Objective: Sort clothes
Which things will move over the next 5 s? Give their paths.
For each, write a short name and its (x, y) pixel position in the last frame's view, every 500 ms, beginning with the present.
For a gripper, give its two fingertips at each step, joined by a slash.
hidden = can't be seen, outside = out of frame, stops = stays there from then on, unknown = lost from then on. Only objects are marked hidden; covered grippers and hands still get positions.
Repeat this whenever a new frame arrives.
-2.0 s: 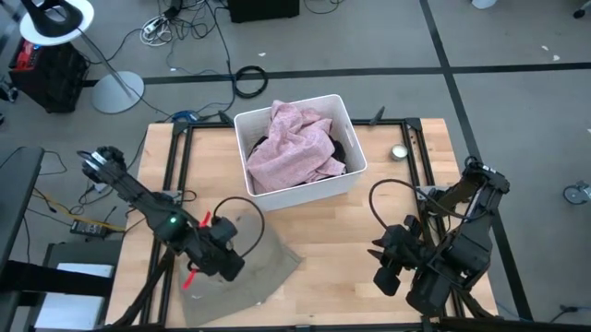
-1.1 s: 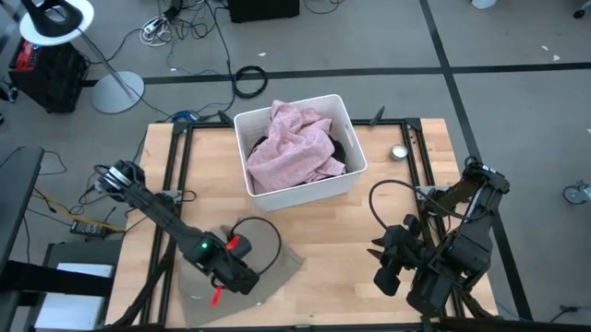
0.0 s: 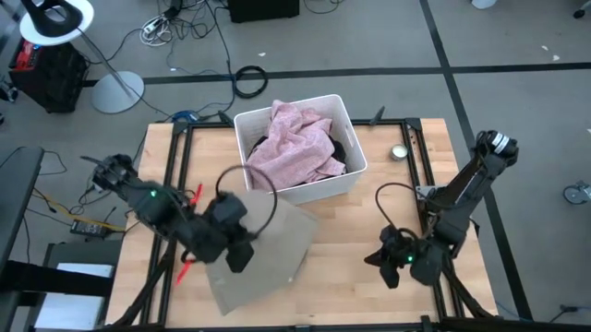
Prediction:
beige garment: (259, 248) (287, 196) (298, 142) (289, 136) (293, 140) (297, 143) (296, 135) stops
robot's left gripper: (256, 235)/(256, 235) (288, 164)/(288, 164) (292, 83)/(292, 83) (289, 115)/(289, 115) (293, 157)/(293, 157) (298, 155)/(298, 156) (294, 136)/(295, 142) (286, 132)/(287, 138) (280, 124)/(282, 129) (279, 138)/(283, 143) (287, 163)/(291, 169)
robot's right gripper: (366, 262)/(366, 261) (361, 256)/(361, 256) (351, 242)/(351, 242) (342, 218)/(342, 218) (340, 209)/(340, 209) (339, 206)/(339, 206) (337, 203)/(337, 203) (336, 205)/(336, 205) (345, 201)/(345, 201) (357, 196)/(357, 196) (364, 193)/(364, 193)

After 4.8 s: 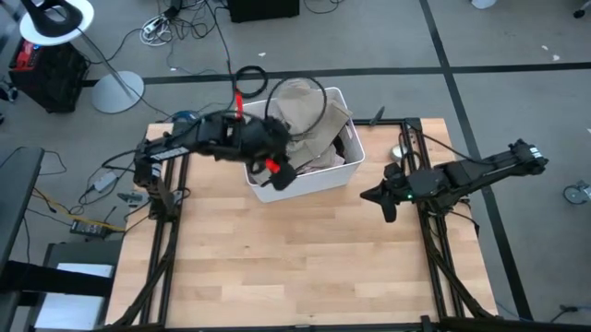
robot's left gripper: (285, 150)/(289, 156) (293, 181)/(297, 188) (285, 199)/(288, 205) (282, 208)/(284, 214) (276, 211)/(279, 218) (275, 225)/(276, 232) (250, 211)/(249, 217) (232, 199)/(231, 206) (224, 200)/(224, 207) (224, 200)/(223, 206) (225, 209)/(223, 216)

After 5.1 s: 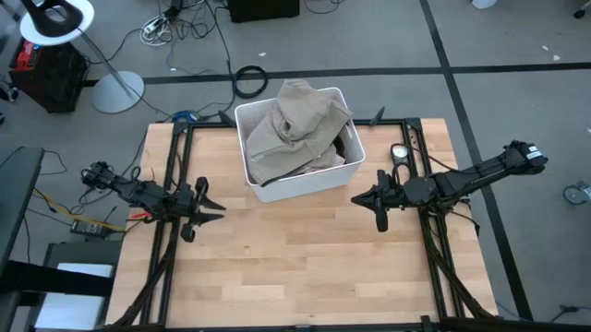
robot's left gripper: (225, 209)/(224, 216) (225, 210)/(224, 216) (229, 202)/(229, 209) (229, 200)/(228, 207) stops
robot's right gripper: (351, 200)/(351, 200) (358, 200)/(358, 200) (364, 190)/(364, 189) (369, 189)/(369, 188) (373, 192)/(373, 192) (375, 189)/(375, 189) (374, 185)/(374, 184) stops

